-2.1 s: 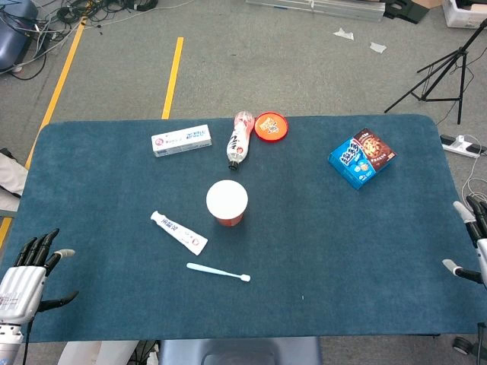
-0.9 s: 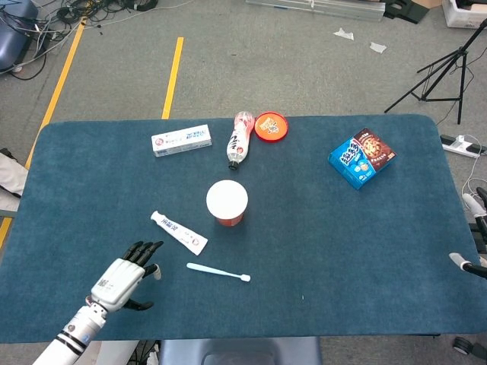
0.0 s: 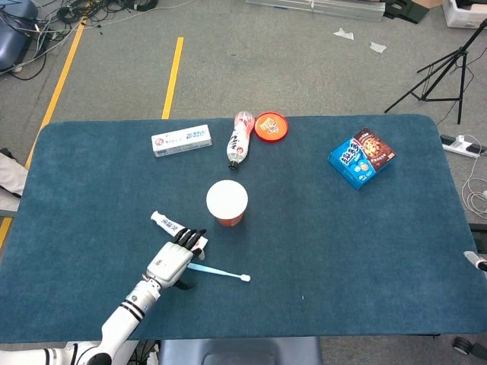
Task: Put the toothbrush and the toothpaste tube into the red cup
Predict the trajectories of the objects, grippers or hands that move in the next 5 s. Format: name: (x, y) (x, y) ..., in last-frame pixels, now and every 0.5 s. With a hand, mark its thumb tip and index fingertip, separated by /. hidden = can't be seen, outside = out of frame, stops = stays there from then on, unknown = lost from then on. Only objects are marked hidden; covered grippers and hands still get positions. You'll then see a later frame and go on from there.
light blue toothbrush: (218, 272) (218, 272) (218, 272) (218, 272) (218, 272) (218, 272) (218, 272) (218, 273) (218, 271) (218, 271) (223, 251)
left robot hand: (191, 286)/(202, 259) (202, 281)/(208, 259) (209, 279)/(214, 261) (214, 279)/(218, 265) (216, 277)/(218, 264) (216, 278)/(218, 268) (215, 276)/(216, 268) (215, 277)/(214, 269) (216, 275)/(213, 269) (213, 276)/(212, 269) (219, 258)/(216, 249)

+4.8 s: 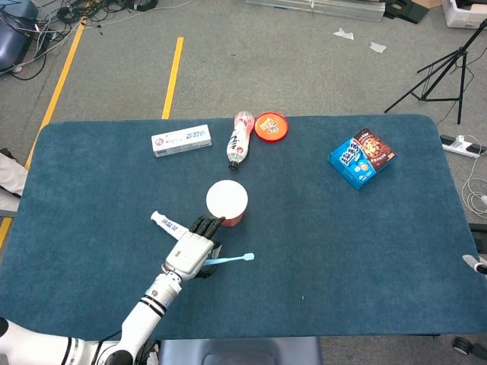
light blue toothbrush: (221, 261) (227, 237) (243, 211) (251, 186) (253, 181) (249, 185) (236, 203) (233, 211) stops
left robot hand: (216, 266)/(214, 259) (222, 245)/(219, 235) (240, 217)/(236, 210) (248, 195)/(244, 186) (250, 190)/(247, 183) (245, 194)/(242, 187) (241, 195)/(242, 177) (236, 199)/(242, 171) (212, 214)/(222, 177) (166, 230)/(182, 194) (155, 234)/(172, 207)
right robot hand: (463, 256)/(482, 197) (464, 257)/(484, 198) (466, 256)/(485, 197) (466, 254)/(485, 195) (468, 252)/(485, 195) (468, 254)/(485, 195) (467, 254)/(485, 195) (463, 254)/(484, 195) (457, 256)/(475, 196) (450, 257)/(466, 198) (453, 256)/(468, 198)

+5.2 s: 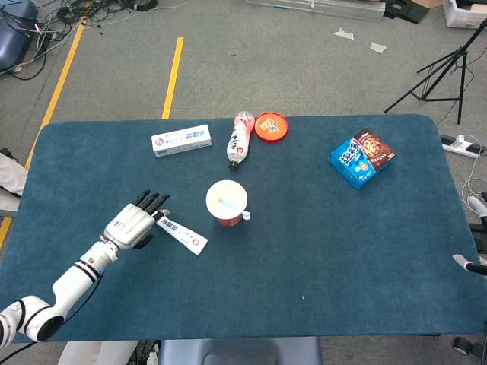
white toothpaste tube: (180, 233) (180, 233) (180, 233) (180, 233) (174, 232) (148, 231) (137, 235) stops
left robot hand: (151, 236)/(168, 212) (158, 235)/(176, 212) (162, 234)/(179, 214) (163, 230)/(174, 217) (154, 232)/(164, 217) (129, 235)/(136, 220) (123, 243)/(132, 218) (133, 248)/(145, 215) (139, 246)/(145, 219) (138, 245)/(142, 224) (137, 244)/(140, 226)

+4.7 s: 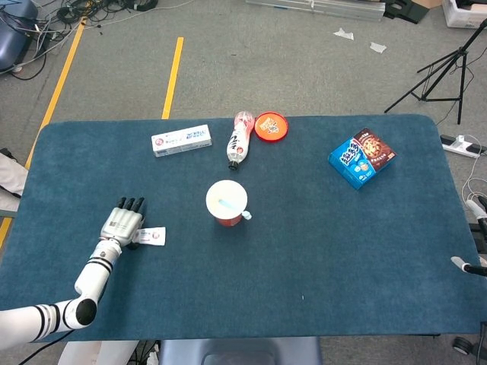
white toothpaste tube: (135, 236) (135, 236) (127, 233) (120, 226) (124, 219) (149, 214) (171, 208) (189, 201) (208, 196) (217, 194) (219, 194)
left robot hand: (138, 245)/(141, 226) (137, 243)/(139, 227) (132, 241)/(132, 224) (126, 232)/(121, 217) (131, 227)/(124, 213) (155, 223)/(149, 207) (177, 216)/(171, 198) (193, 208)/(189, 192) (213, 204)/(208, 187) (223, 201)/(217, 184) (225, 201)/(219, 184)
right robot hand: (452, 259)/(467, 202) (451, 259)/(466, 202) (449, 258)/(463, 201) (443, 257)/(455, 200) (440, 256)/(452, 199) (443, 255)/(456, 197) (444, 254)/(458, 196) (446, 254)/(460, 195) (453, 255)/(470, 196) (457, 255)/(476, 197) (457, 256)/(476, 198)

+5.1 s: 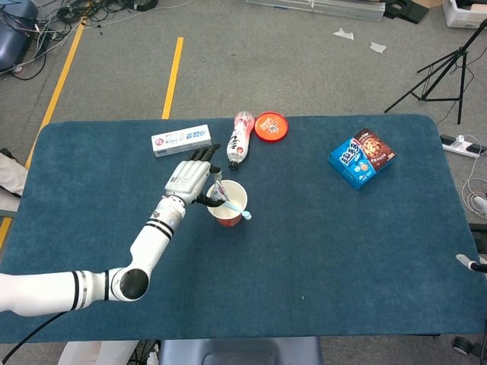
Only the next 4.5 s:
light blue toothbrush: (234, 208) (230, 206) (230, 208) (232, 209) (235, 207) (238, 203) (239, 197) stops
white toothpaste tube: (218, 194) (212, 196) (216, 200) (218, 203) (218, 202) (228, 202) (235, 201) stops
left robot hand: (224, 201)/(218, 184) (218, 202)/(212, 187) (222, 207)/(217, 192) (224, 210)/(219, 195) (223, 210)/(218, 194) (222, 209)/(219, 193) (220, 209)/(219, 192) (218, 208)/(217, 191) (214, 208)/(213, 191) (184, 214)/(183, 192)
right robot hand: (457, 256)/(475, 198) (458, 256)/(476, 198) (460, 256)/(479, 199) (462, 256)/(482, 199) (463, 256)/(483, 199) (462, 256)/(482, 199) (461, 256)/(481, 199) (460, 256)/(479, 199) (456, 256)/(475, 199) (446, 257)/(462, 198)

